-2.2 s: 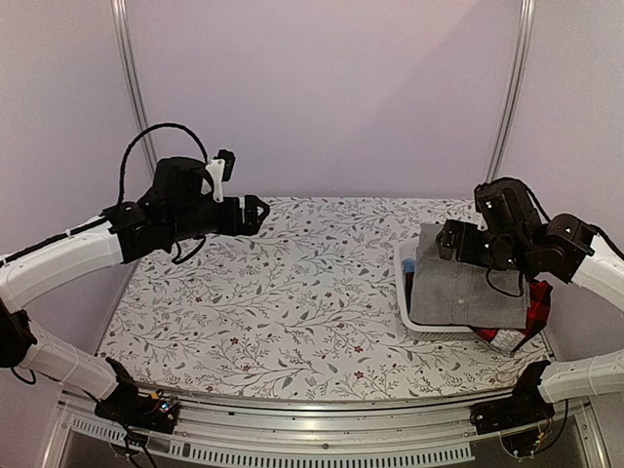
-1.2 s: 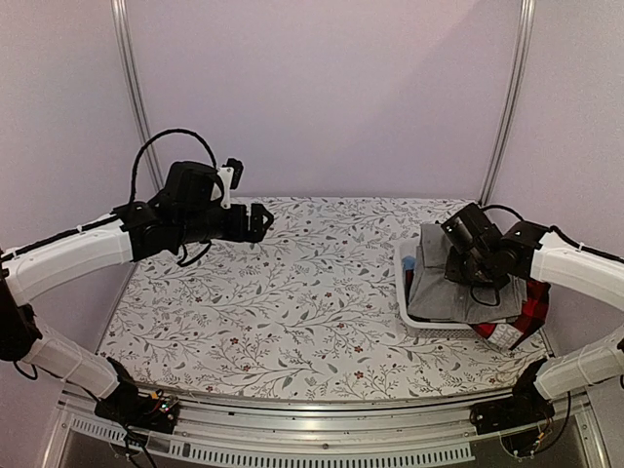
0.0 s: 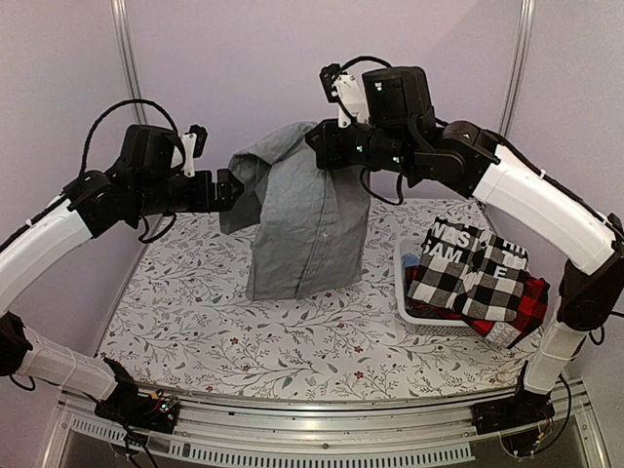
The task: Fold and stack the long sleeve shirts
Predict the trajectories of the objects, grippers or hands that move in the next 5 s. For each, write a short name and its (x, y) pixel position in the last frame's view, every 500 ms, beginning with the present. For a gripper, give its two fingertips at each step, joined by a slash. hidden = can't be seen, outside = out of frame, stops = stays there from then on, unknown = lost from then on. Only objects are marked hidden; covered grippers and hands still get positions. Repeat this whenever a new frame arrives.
gray long sleeve shirt: (302, 214) (295, 275) (290, 320) (290, 320) (290, 320) (290, 320) (295, 309) (293, 289) (280, 267) (277, 266) (279, 281)
robot's left gripper: (203, 191)/(242, 188) (211, 223)/(248, 222) (204, 277)/(237, 271) (204, 300)/(236, 292) (220, 313)/(245, 308) (211, 312)/(238, 305) (223, 341)/(241, 340) (223, 235)/(223, 235) (211, 193)/(211, 193) (202, 206)/(202, 206) (226, 218)/(226, 218)
robot's right gripper: (309, 137)/(310, 137) (316, 247)/(342, 240) (295, 298)/(332, 279) (308, 318)/(344, 297) (309, 315)/(345, 294) (305, 348)/(339, 322) (323, 362)/(339, 351) (347, 277)/(347, 277) (369, 167)/(369, 167) (344, 188)/(354, 185) (353, 266)/(384, 260)

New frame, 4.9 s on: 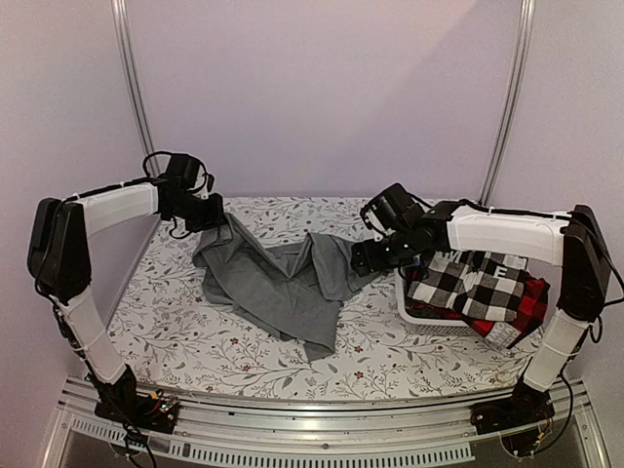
gray long sleeve shirt: (279, 281) (282, 274) (285, 268) (284, 266) stops
white laundry basket: (458, 290) (468, 289) (479, 289) (485, 288) stops
black and white plaid shirt: (470, 271) (482, 272) (493, 273) (499, 274) stops
red and black plaid shirt: (489, 304) (499, 305) (509, 306) (515, 307) stops
robot's left gripper: (225, 222)/(225, 222) (232, 199)/(232, 199) (242, 193)/(243, 193) (225, 194)/(244, 186) (194, 213)/(219, 201) (198, 261)/(221, 249) (208, 308)/(226, 295) (213, 306)/(231, 293) (220, 312)/(236, 300) (246, 318)/(262, 309) (255, 309)/(255, 309)
robot's right gripper: (352, 266)/(382, 259) (368, 253)/(397, 253) (388, 249)/(418, 249) (324, 265)/(356, 251) (291, 336)/(312, 317) (298, 316)/(302, 313) (281, 318)/(298, 304) (290, 337)/(305, 322) (305, 310)/(305, 310) (316, 265)/(316, 265) (332, 241)/(332, 241)

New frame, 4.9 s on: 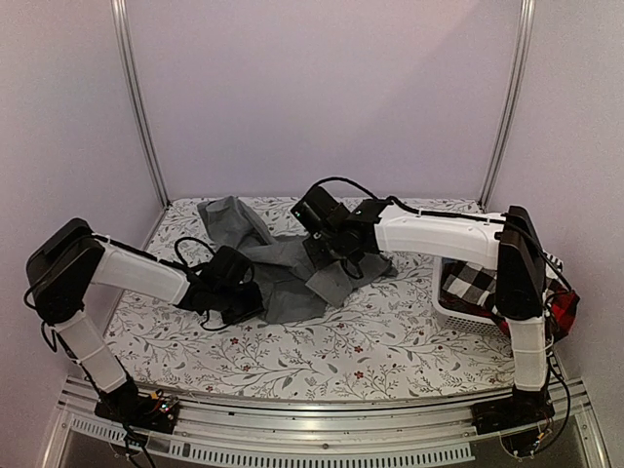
gray long sleeve shirt: (286, 263) (268, 269) (266, 283) (287, 284) (285, 286) (283, 288) (284, 286) (291, 283) (296, 282) stops
robot's left gripper: (261, 309)/(261, 309) (161, 257)/(161, 257) (158, 245)/(158, 244) (175, 253)/(198, 246) (226, 254)/(245, 247) (253, 256)/(270, 248) (256, 256)/(271, 246) (254, 245)/(268, 235) (255, 242)/(271, 232) (228, 211)/(247, 198) (139, 251)/(158, 229)
robot's right gripper: (326, 246)/(326, 246) (399, 190)/(399, 190) (450, 169)/(450, 169) (430, 171)/(449, 169) (320, 236)/(344, 224) (272, 282)/(298, 266) (286, 310)/(293, 305) (347, 323)/(348, 323) (358, 341)/(384, 332) (338, 318)/(363, 310) (345, 342)/(367, 334)

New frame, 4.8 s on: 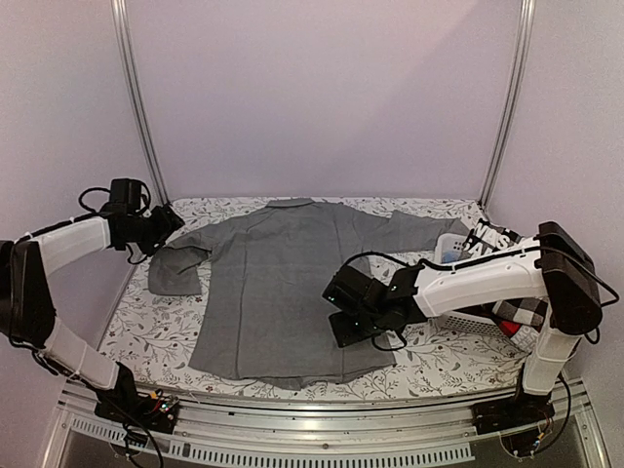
robot's left gripper: (165, 241)/(184, 222) (135, 276)/(149, 252) (151, 301)/(157, 278) (149, 267)/(149, 267) (191, 211)/(191, 211) (248, 244)/(269, 248) (197, 249)/(217, 241) (192, 268)/(206, 256) (203, 262)/(206, 260) (227, 218)/(227, 218) (259, 225)/(259, 225)
robot's right gripper: (335, 331)/(358, 323) (350, 342)/(372, 335) (355, 340)/(377, 333) (353, 336)/(375, 329) (349, 325)/(372, 317) (350, 318)/(374, 311) (347, 299)/(372, 292) (342, 266)/(366, 259) (342, 260)/(366, 253) (328, 246)/(353, 238) (302, 240)/(324, 226)

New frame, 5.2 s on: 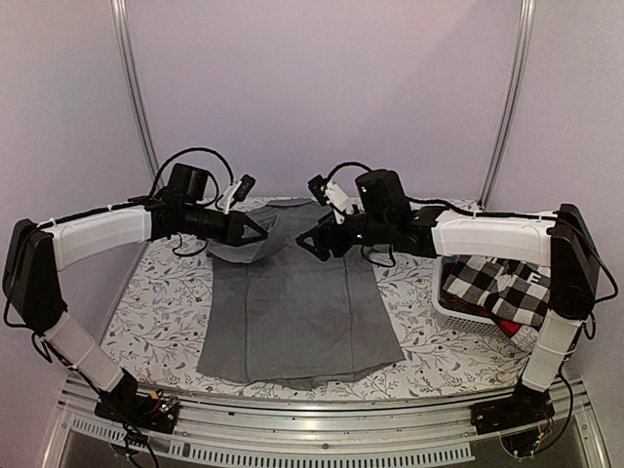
gray long sleeve shirt: (308, 286) (308, 286) (308, 286) (308, 286) (308, 286) (308, 286) (308, 285) (307, 279) (307, 276) (307, 274) (309, 267)
robot's left gripper: (267, 236)/(267, 236) (273, 270)/(273, 270) (272, 281)/(272, 281) (270, 280)/(270, 280) (270, 275)/(270, 275) (264, 271)/(264, 271) (229, 263)/(243, 261) (195, 334)/(208, 327) (187, 375)/(199, 371) (201, 366)/(203, 365) (218, 335)/(218, 335)
robot's right gripper: (296, 242)/(317, 225) (279, 273)/(297, 242) (283, 289)/(298, 257) (281, 285)/(290, 264) (281, 286)/(287, 274) (281, 268)/(281, 268) (281, 219)/(281, 219) (285, 168)/(285, 168) (285, 159)/(285, 159) (284, 151)/(284, 151) (305, 123)/(305, 123)

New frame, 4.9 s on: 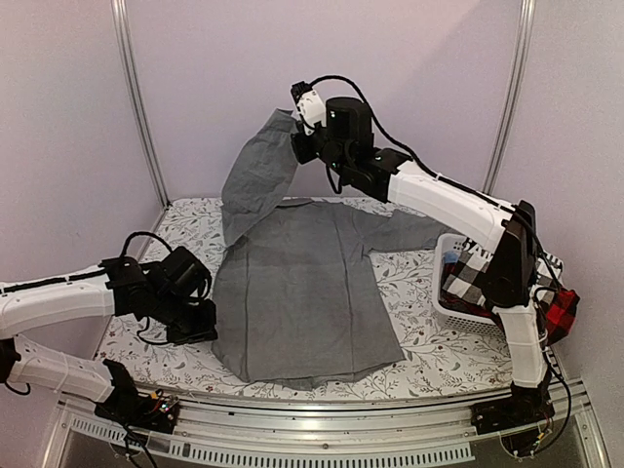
gray long sleeve shirt: (308, 267) (318, 263) (331, 263) (333, 268) (332, 273) (327, 283) stops
robot's left gripper: (216, 337)/(216, 337) (249, 324)/(249, 324) (290, 336)/(290, 336) (299, 349)/(299, 349) (291, 308)/(305, 308) (261, 236)/(267, 232) (266, 231)/(271, 228) (266, 226)/(270, 223) (266, 226)/(270, 223) (262, 219)/(266, 217) (252, 198)/(261, 193)
robot's right gripper: (299, 125)/(299, 125) (332, 120)/(332, 120) (377, 125)/(377, 125) (382, 138)/(382, 138) (371, 156)/(371, 156) (339, 202)/(339, 202) (323, 232)/(323, 232) (292, 285)/(292, 285) (283, 301)/(283, 301) (278, 313)/(278, 313) (277, 320)/(287, 307)

